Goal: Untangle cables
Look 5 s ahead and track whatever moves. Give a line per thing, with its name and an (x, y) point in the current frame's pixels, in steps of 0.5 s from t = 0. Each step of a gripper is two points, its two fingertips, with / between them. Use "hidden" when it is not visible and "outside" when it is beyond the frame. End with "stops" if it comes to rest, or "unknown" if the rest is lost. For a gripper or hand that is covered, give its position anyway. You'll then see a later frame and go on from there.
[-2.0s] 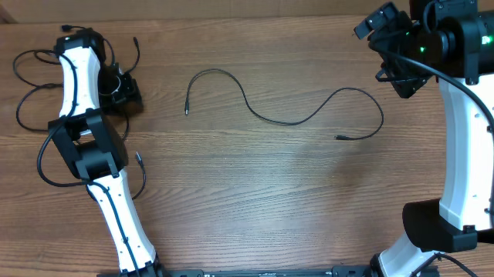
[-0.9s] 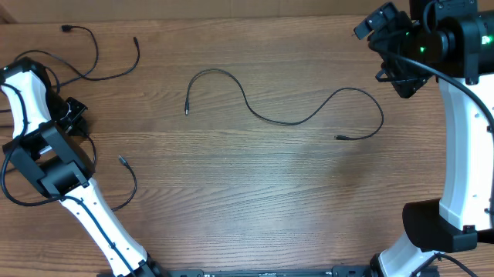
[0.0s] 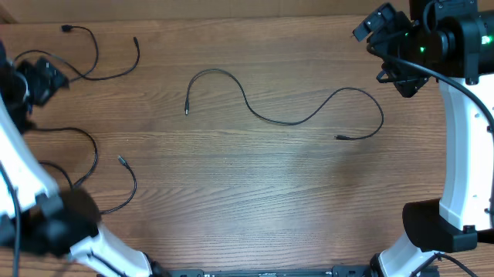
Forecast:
long black cable with silver plugs: (62, 161) (62, 161) (62, 161) (63, 159) (66, 146) (67, 140) stops
robot's left gripper: (38, 123)/(68, 89) (64, 182)/(90, 148) (75, 214)/(95, 180) (88, 206)/(94, 194) (94, 180)/(94, 180) (86, 165)/(91, 153) (49, 161)/(68, 132) (45, 162)/(69, 135) (36, 168)/(57, 138) (37, 155)/(46, 140) (38, 145)/(43, 136)

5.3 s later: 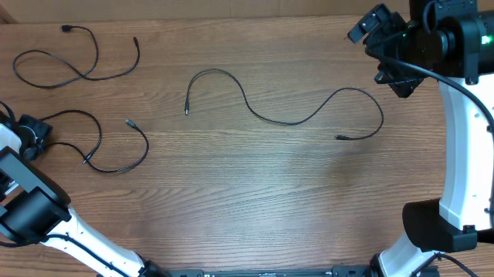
robot's left gripper: (37, 146)/(46, 130) (19, 144)/(30, 120) (29, 168)/(42, 144) (28, 152)/(37, 134) (26, 130)/(37, 109) (75, 96)/(90, 71) (193, 78)/(217, 74) (268, 88)/(287, 108) (276, 96)/(290, 124) (279, 105)/(284, 134) (282, 121)/(282, 122)
robot's right gripper: (353, 38)/(385, 75) (353, 38)/(385, 75) (353, 38)/(385, 75) (351, 43)/(383, 80) (349, 51)/(381, 86) (359, 50)/(392, 85) (409, 63)/(437, 101) (437, 71)/(461, 111) stops

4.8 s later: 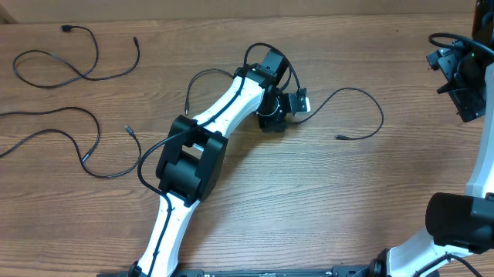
thin black cable: (287, 110) (276, 90) (265, 70) (254, 58) (243, 82) (209, 102) (188, 109) (194, 117) (166, 120) (132, 134) (90, 169)
robot's left gripper: (280, 115)/(282, 129) (283, 120)/(283, 120) (279, 50)/(279, 50) outside (222, 13)/(222, 13) (178, 39)/(178, 39) (169, 38)/(169, 38) (170, 67)/(171, 67) (129, 66)/(129, 66) (70, 98)/(70, 98) (20, 159)/(20, 158)

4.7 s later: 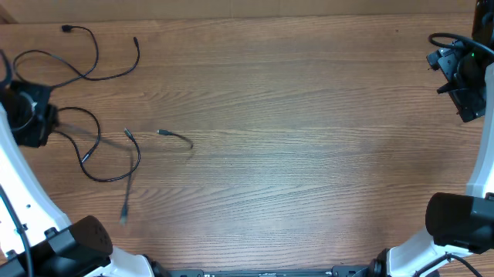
thin black cable: (118, 149) (71, 182) (56, 197) (51, 201) (51, 200) (51, 199) (53, 199) (54, 199) (54, 199) (54, 204) (47, 209)
robot's left gripper: (54, 126)/(55, 126) outside outside outside outside outside outside outside/(9, 190) (17, 205)/(22, 190) (17, 219)/(17, 219) outside

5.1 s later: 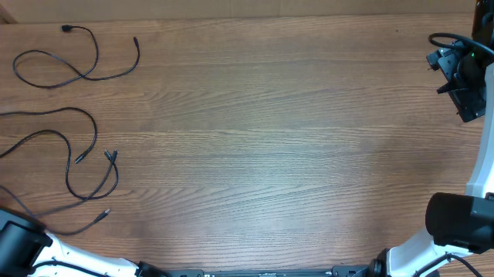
robot's left gripper: outside outside/(2, 201) (20, 176)/(37, 148) (73, 168)/(97, 148) (92, 171)/(116, 159) (99, 173)/(120, 167) (99, 170)/(114, 168) (99, 168)/(114, 168) (103, 165)/(118, 166) (101, 167)/(114, 170) (103, 170)/(114, 173)

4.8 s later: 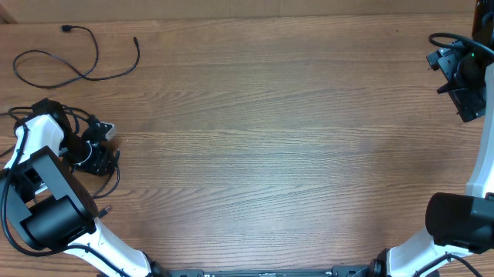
thin black cable: (48, 203) (47, 203) (46, 203) (43, 200) (43, 202) (41, 211) (47, 208) stops
robot's left gripper: (101, 168)/(113, 170) (103, 171)/(110, 173) (104, 171)/(104, 171) (91, 149)/(91, 149) (83, 142)/(83, 142) (67, 201)/(67, 201) (44, 224)/(61, 188) (47, 207)/(58, 187) (42, 170)/(56, 153) (64, 163)/(81, 149) (69, 159)/(71, 157)

